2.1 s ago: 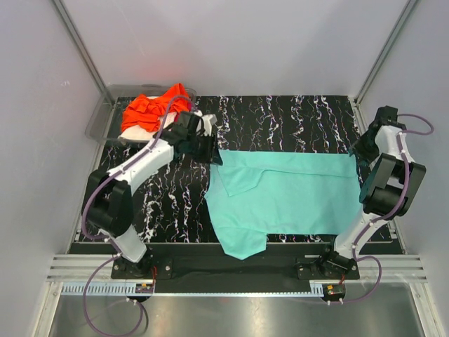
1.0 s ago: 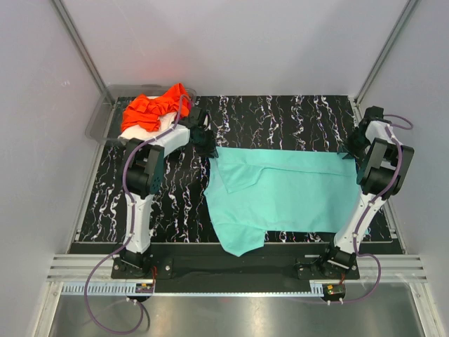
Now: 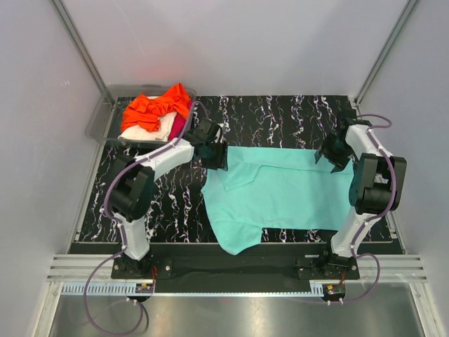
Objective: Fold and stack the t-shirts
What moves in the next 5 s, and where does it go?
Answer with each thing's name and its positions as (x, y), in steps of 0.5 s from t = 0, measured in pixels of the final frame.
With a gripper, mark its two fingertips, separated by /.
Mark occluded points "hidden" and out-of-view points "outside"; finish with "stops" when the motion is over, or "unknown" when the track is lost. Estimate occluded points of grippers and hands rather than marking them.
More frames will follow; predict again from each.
turquoise t-shirt: (278, 192) (277, 186) (275, 180) (275, 178) stops
robot's left gripper: (217, 168)/(227, 169) (211, 159)/(220, 158) (210, 147)/(220, 146) (209, 203)/(219, 203) (214, 230)/(222, 227) (217, 228)/(225, 226) (223, 225)/(224, 225) (225, 221)/(225, 221) (228, 217)/(228, 217) (228, 213)/(228, 213) (227, 212)/(227, 212)
robot's right gripper: (318, 163)/(332, 171) (303, 167)/(317, 173) (301, 154)/(317, 161) (312, 157)/(332, 167) (307, 171)/(326, 183) (307, 174)/(326, 186) (316, 181)/(333, 194) (345, 195)/(354, 210) (354, 199)/(359, 214) (355, 202)/(357, 209) (354, 206)/(355, 209)

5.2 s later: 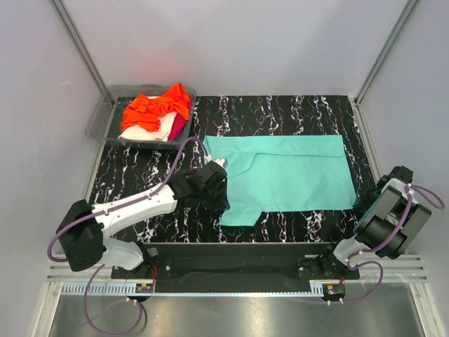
turquoise t-shirt: (276, 176) (277, 170) (278, 162) (277, 160) stops
robot's left gripper: (228, 207)/(228, 207) (221, 180)/(221, 180) (218, 168)/(218, 168) (217, 161)/(217, 161) (219, 156)/(219, 156) (217, 154)/(217, 154) (215, 152)/(220, 150) (214, 148)/(223, 147) (218, 170)/(228, 170) (219, 174)/(227, 174) (217, 175)/(224, 175)
robot's right gripper: (355, 208)/(355, 208) (355, 191)/(355, 191) (351, 171)/(351, 171) (346, 162)/(346, 162) (346, 163)/(346, 163) (345, 164)/(345, 164) (348, 155)/(354, 161) (350, 151)/(362, 162) (325, 156)/(340, 166) (304, 162)/(311, 166) (301, 169)/(308, 173)

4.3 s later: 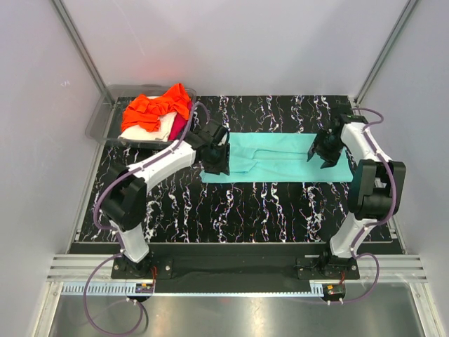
turquoise t-shirt: (277, 158) (277, 158) (277, 159) (276, 166) (275, 170) (275, 170) (275, 170) (273, 170) (276, 175) stops
robot's left gripper: (220, 173)/(228, 173) (217, 174)/(224, 173) (216, 171)/(223, 171) (218, 157)/(224, 159) (212, 148)/(221, 150) (214, 157)/(224, 158) (224, 165)/(234, 166) (225, 159)/(233, 159) (232, 142)/(240, 142) (229, 137)/(239, 137) (246, 143)/(253, 141)
robot's right gripper: (309, 161)/(321, 167) (301, 166)/(309, 170) (300, 176)/(308, 180) (287, 189)/(295, 195) (282, 186)/(293, 193) (290, 189)/(304, 194) (290, 196)/(303, 202) (281, 202)/(294, 207) (254, 205)/(266, 211) (259, 191)/(274, 197) (268, 213)/(279, 217)

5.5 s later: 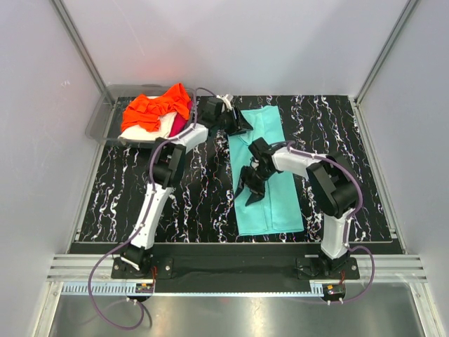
turquoise t-shirt: (265, 172) (265, 172) (265, 172) (264, 169) (263, 166) (263, 166) (263, 166) (263, 166) (262, 166) (257, 166) (256, 166)
robot's left gripper: (245, 131)/(251, 128) (239, 124)/(247, 121) (252, 143)/(258, 139) (245, 133)/(253, 129) (235, 152)/(244, 152) (214, 204)/(225, 204) (228, 219)/(238, 216) (233, 221)/(241, 218) (236, 219)/(236, 219) (223, 218)/(224, 218) (217, 221)/(226, 219)
robot's right gripper: (234, 199)/(246, 205) (249, 188)/(266, 195) (279, 193)/(296, 203) (281, 190)/(298, 200) (285, 201)/(301, 211) (283, 211)/(297, 222) (286, 211)/(300, 223) (287, 207)/(301, 219) (287, 207)/(301, 219) (286, 213)/(300, 225) (282, 216)/(294, 225)

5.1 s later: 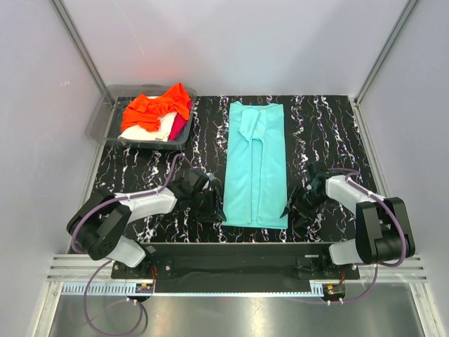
turquoise t-shirt: (256, 166) (256, 166) (256, 166) (256, 164) (257, 162) (257, 150) (257, 144) (257, 139) (258, 135) (260, 131) (260, 131)
robot's left gripper: (217, 221)/(226, 219) (223, 220)/(228, 218) (225, 220)/(226, 220) (225, 220)/(226, 220) (226, 220)/(226, 220) (236, 180)/(236, 180) (232, 152)/(232, 152) (232, 143)/(232, 143) (234, 138)/(234, 138) (225, 132)/(231, 127) (231, 139)/(238, 137)
robot's right gripper: (282, 217)/(294, 226) (281, 216)/(292, 224) (283, 217)/(287, 220) (282, 217)/(289, 222) (284, 218)/(284, 218) (280, 180)/(280, 180) (283, 153)/(283, 153) (284, 145)/(284, 145) (285, 141)/(285, 141) (290, 122)/(294, 128) (295, 134)/(299, 139)

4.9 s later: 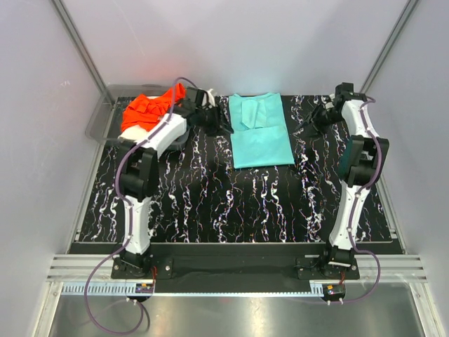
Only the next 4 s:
turquoise t-shirt: (260, 131) (260, 131) (247, 163) stops
robot's left gripper: (227, 134)/(233, 132) (240, 159)/(245, 156) (225, 192)/(232, 191) (207, 182)/(217, 180) (208, 178)/(217, 175) (212, 176)/(218, 174) (216, 171)/(217, 170) (217, 166)/(217, 166) (220, 156)/(220, 156)
robot's right gripper: (296, 130)/(302, 137) (283, 148)/(285, 150) (270, 192)/(272, 194) (268, 170)/(278, 176) (268, 169)/(277, 173) (268, 166)/(275, 169) (268, 165)/(271, 167) (272, 167)/(272, 167) (277, 163)/(277, 163)

